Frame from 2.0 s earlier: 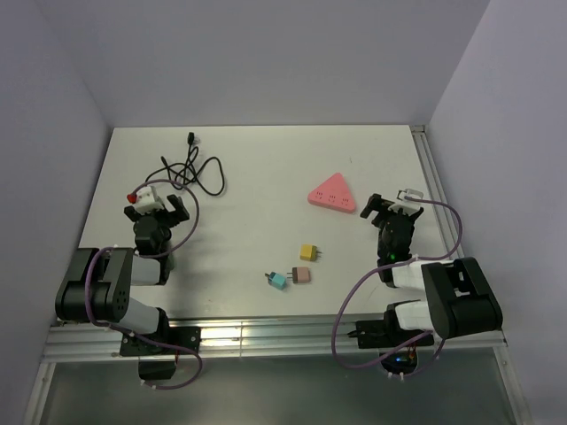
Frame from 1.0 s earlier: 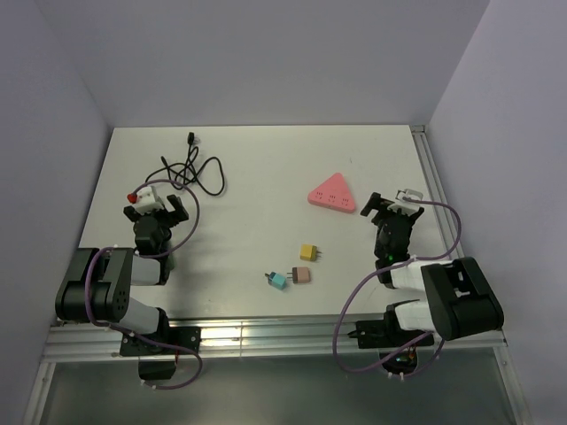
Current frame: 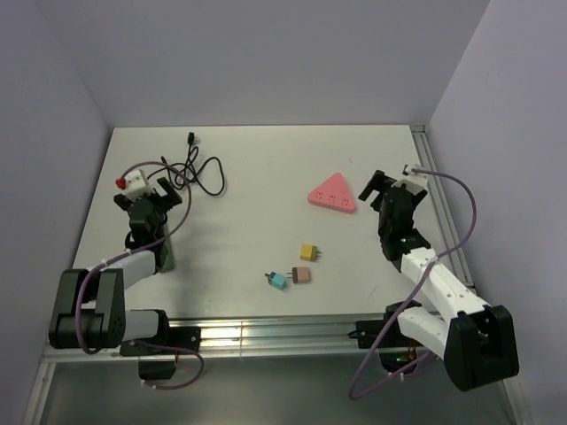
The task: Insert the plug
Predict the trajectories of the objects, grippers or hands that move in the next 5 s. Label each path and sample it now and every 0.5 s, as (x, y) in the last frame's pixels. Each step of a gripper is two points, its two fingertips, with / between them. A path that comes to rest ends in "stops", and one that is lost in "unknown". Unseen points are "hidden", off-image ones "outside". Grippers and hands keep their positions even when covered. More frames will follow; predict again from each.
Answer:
yellow plug: (309, 252) (309, 252) (309, 252) (309, 252) (309, 252) (307, 254) (313, 233) (320, 216) (319, 218) stops
robot's left gripper: (140, 193)/(169, 182) (162, 190)/(184, 172) (190, 201)/(206, 184) (200, 206)/(215, 192) (202, 205)/(216, 193) (209, 203)/(219, 196) (243, 210)/(252, 209) (282, 222)/(297, 231) (297, 216)/(314, 226) (296, 216)/(313, 226) (303, 210)/(321, 221)
robot's right gripper: (371, 182)/(399, 194) (342, 200)/(367, 208) (303, 228)/(328, 229) (296, 246)/(320, 246) (297, 249)/(318, 249) (300, 250)/(315, 250) (309, 223)/(322, 229) (318, 207)/(327, 216) (320, 206)/(326, 218) (320, 208)/(326, 219) (314, 211)/(321, 222)

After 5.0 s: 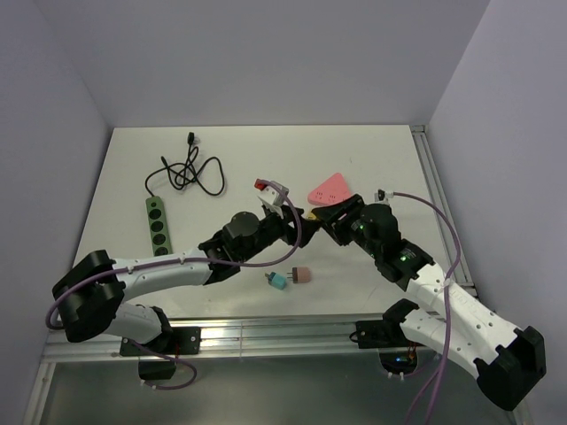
yellow plug: (315, 220) (312, 220) (294, 212) (278, 212) (282, 222) (277, 229) (275, 232) (275, 235) (275, 241) (275, 249) (273, 251)
robot's left gripper: (303, 210)/(321, 221) (310, 216)/(315, 219) (293, 210)/(299, 213) (273, 208)/(277, 210) (278, 218)/(280, 219) (274, 225)/(275, 227) (273, 227)/(274, 229) (272, 228)/(273, 231) (264, 226)/(270, 235) (267, 240)/(271, 248) (269, 246)/(272, 252)
robot's right gripper: (314, 211)/(321, 222) (312, 212)/(319, 223) (306, 211)/(321, 221) (308, 215)/(325, 214) (288, 229)/(297, 222) (283, 233)/(287, 226) (279, 236)/(281, 231) (278, 237)/(279, 233) (278, 244)/(280, 238) (280, 252)/(281, 245) (277, 253)/(278, 247)

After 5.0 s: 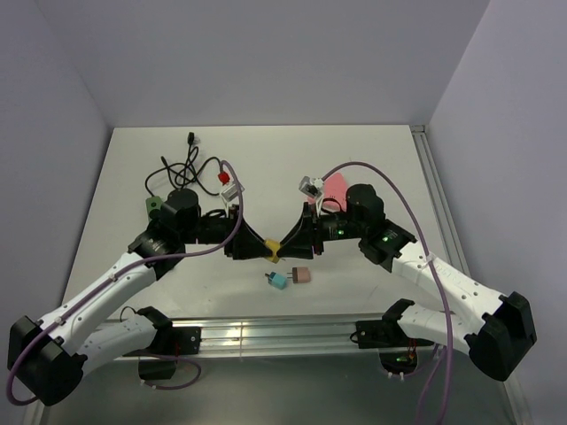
yellow plug: (273, 251) (271, 252) (261, 241) (250, 230) (209, 221) (168, 212) (149, 206) stops
robot's left gripper: (269, 246)/(272, 252) (269, 250)/(272, 256) (271, 253)/(272, 256) (250, 233)/(256, 234) (176, 220)/(184, 217) (151, 210)/(160, 207) (142, 209)/(150, 207) (142, 206)/(151, 205) (145, 210)/(154, 208) stops
robot's right gripper: (277, 253)/(278, 247) (277, 254)/(278, 248) (275, 256)/(276, 250) (280, 238)/(293, 229) (289, 249)/(302, 243) (290, 258)/(301, 251) (288, 260)/(299, 253) (286, 264)/(296, 257) stops

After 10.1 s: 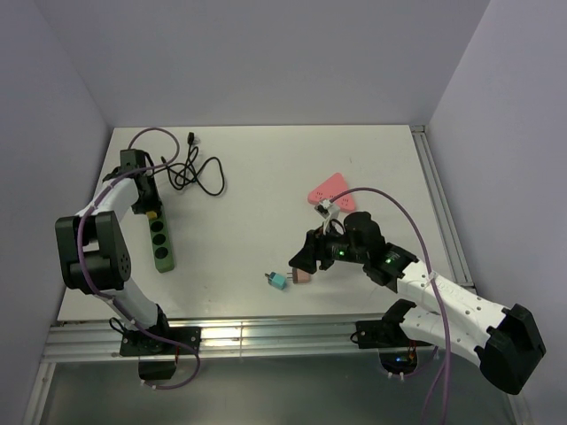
green power strip: (159, 234) (159, 234) (157, 235) (157, 236) (158, 235) (158, 234) (158, 233) (157, 226) (153, 212) (151, 202) (153, 206)
robot's left gripper: (148, 215)/(156, 214) (145, 214)/(154, 212) (137, 224)/(153, 218) (131, 228)/(159, 215) (146, 244)/(169, 232) (152, 241)/(166, 234) (152, 240)/(167, 234) (151, 234)/(166, 228) (148, 214)/(161, 208) (148, 210)/(160, 203) (143, 214)/(167, 202)

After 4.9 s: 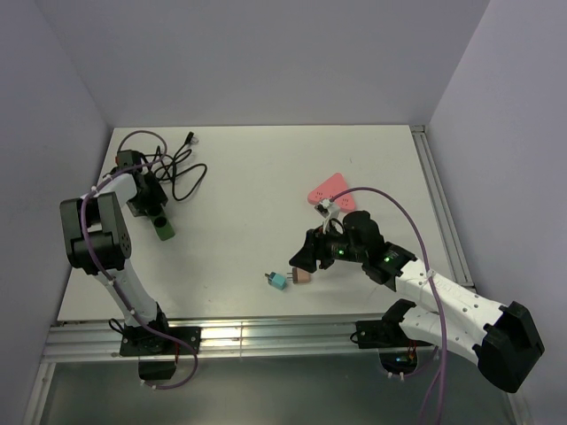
teal plug: (276, 280) (276, 280) (276, 280) (276, 280) (276, 280) (277, 277) (269, 269) (262, 255) (267, 214) (271, 201) (274, 202)
robot's left gripper: (146, 213)/(164, 204) (135, 205)/(162, 190) (156, 206)/(178, 190) (171, 200)/(189, 188) (204, 212)/(216, 199) (206, 217)/(216, 208) (206, 217)/(217, 209) (204, 203)/(220, 202) (229, 192)/(247, 198) (249, 195)/(263, 199) (255, 200)/(268, 208)
robot's right gripper: (290, 261)/(301, 254) (292, 259)/(305, 253) (300, 259)/(314, 255) (286, 272)/(301, 266) (271, 281)/(285, 270) (271, 280)/(280, 273) (268, 278)/(275, 273) (256, 247)/(263, 244) (269, 205)/(274, 207) (279, 195)/(281, 198) (279, 196)/(281, 199)

